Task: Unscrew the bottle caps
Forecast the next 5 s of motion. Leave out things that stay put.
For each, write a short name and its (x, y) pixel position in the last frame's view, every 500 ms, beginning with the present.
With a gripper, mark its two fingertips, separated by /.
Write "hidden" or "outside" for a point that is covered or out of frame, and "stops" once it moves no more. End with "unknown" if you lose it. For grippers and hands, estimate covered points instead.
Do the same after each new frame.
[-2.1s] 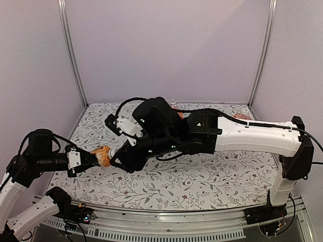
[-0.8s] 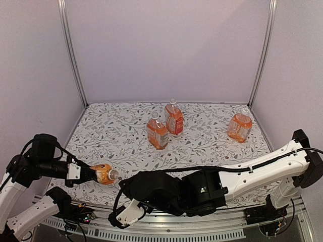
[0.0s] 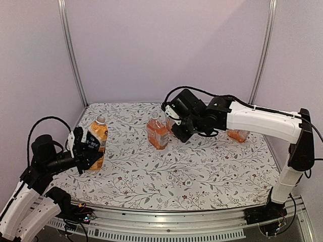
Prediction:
slim orange bottle with dark label: (96, 143) (91, 141) (85, 140) (84, 141) (84, 142) (96, 143) (137, 139) (198, 120) (197, 121) (195, 122) (194, 122)
robot's left gripper: (99, 148)/(102, 153) (89, 139)/(92, 146) (89, 140)/(92, 147) (91, 143)/(93, 151) (90, 143)/(93, 152) (89, 138)/(94, 156) (88, 136)/(94, 157) (86, 135)/(94, 154) stops
robot's right gripper: (176, 132)/(180, 128) (184, 168)/(189, 166) (183, 171)/(197, 164) (107, 130)/(123, 112) (71, 128)/(84, 118) (75, 128)/(82, 124) (146, 109)/(154, 105) (202, 103)/(209, 102) (195, 106)/(201, 106) (189, 107)/(203, 107) (193, 97)/(212, 95)

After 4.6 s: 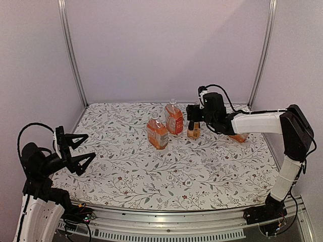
wide orange bottle: (240, 126) (240, 126) (240, 126) (240, 125) (242, 116) (210, 99) (126, 106) (100, 139) (94, 145) (90, 142) (84, 137)
white cap of wide bottle: (245, 110) (245, 110) (245, 110) hidden hidden hidden (148, 91) (119, 121) (113, 128) (110, 132) (108, 134)
robot's left gripper: (87, 136)/(94, 153) (87, 136)/(94, 153) (86, 135)/(94, 154) (86, 135)/(94, 154) (86, 135)/(94, 154) (86, 136)/(94, 154) (85, 133)/(91, 154) (83, 135)/(88, 158) (86, 144)/(87, 154) (83, 143)/(85, 154) (75, 135)/(78, 145)
robot's right gripper: (188, 108)/(204, 108) (198, 92)/(217, 91) (246, 106)/(261, 106) (240, 112)/(251, 112) (243, 113)/(247, 113) (228, 72)/(234, 71) (140, 95)/(145, 91) (111, 124)/(116, 120) (107, 132)/(112, 128) (103, 130)/(119, 120) (105, 125)/(117, 125)

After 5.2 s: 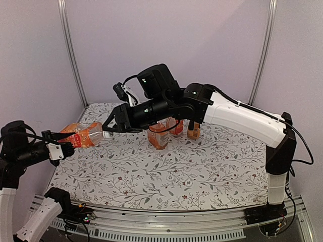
wide orange bottle: (82, 135) (82, 135) (88, 142) (89, 156) (88, 151) (88, 138) (88, 135) (88, 135) (91, 162) (91, 161) (92, 148)
white cap of wide bottle: (107, 133) (107, 133) (111, 138) (114, 152) hidden (110, 128) (109, 128) (110, 128) hidden hidden (114, 144)
robot's left gripper: (75, 134)/(77, 144) (75, 133)/(77, 144) (78, 135)/(80, 146) (83, 157)/(83, 168) (83, 152)/(83, 163) (79, 136)/(82, 146) (79, 135)/(82, 145) (79, 135)/(82, 145) (85, 156)/(86, 167) (85, 157)/(85, 168) (83, 145)/(85, 156)
robot's right gripper: (104, 128)/(113, 129) (105, 133)/(111, 134) (106, 135)/(111, 135) (114, 165)/(113, 157) (117, 172)/(115, 139) (112, 127)/(127, 116) (107, 131)/(118, 131) (108, 129)/(112, 130) (116, 169)/(116, 161) (119, 171)/(111, 151) (112, 158)/(120, 126)

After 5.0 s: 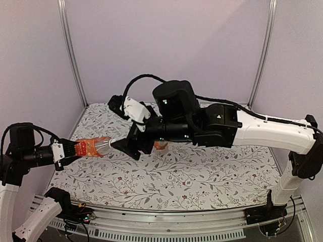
wide orange bottle: (92, 147) (91, 145) (91, 145) (93, 160) (95, 157) (91, 139) (92, 137) (93, 135) (93, 137) (93, 143) (102, 143)
white cap of wide bottle: (114, 144) (113, 142) (113, 142) hidden (122, 159) hidden hidden hidden (160, 199) stops
robot's left gripper: (82, 144)/(84, 154) (82, 142)/(84, 152) (82, 143)/(84, 153) (86, 159)/(87, 170) (85, 159)/(85, 169) (79, 129)/(83, 135) (79, 125)/(83, 130) (81, 128)/(84, 135) (84, 138)/(84, 148) (83, 143)/(83, 153) (83, 140)/(83, 155)
robot's right gripper: (112, 147)/(124, 120) (110, 144)/(119, 140) (113, 147)/(115, 145) (120, 171)/(119, 166) (121, 163)/(118, 159) (150, 154)/(152, 148) (162, 198)/(164, 194) (158, 199)/(164, 185) (124, 121)/(136, 93) (93, 133)/(102, 113) (95, 126)/(98, 119)

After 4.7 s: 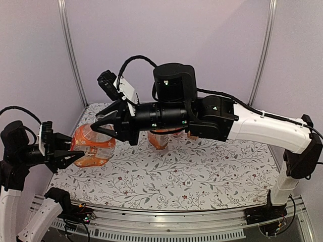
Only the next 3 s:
wide orange bottle: (93, 143) (110, 143) (132, 155) (141, 161) stops
robot's left gripper: (83, 143)/(83, 153) (80, 134)/(85, 162) (73, 136)/(87, 149) (70, 133)/(86, 145) (70, 133)/(86, 145) (66, 132)/(84, 140) (67, 135)/(85, 141)
robot's right gripper: (94, 125)/(97, 119) (108, 127)/(112, 121) (130, 144)/(134, 140) (129, 148)/(139, 141) (126, 149)/(144, 133) (229, 100)/(249, 102) (256, 134)/(274, 141)

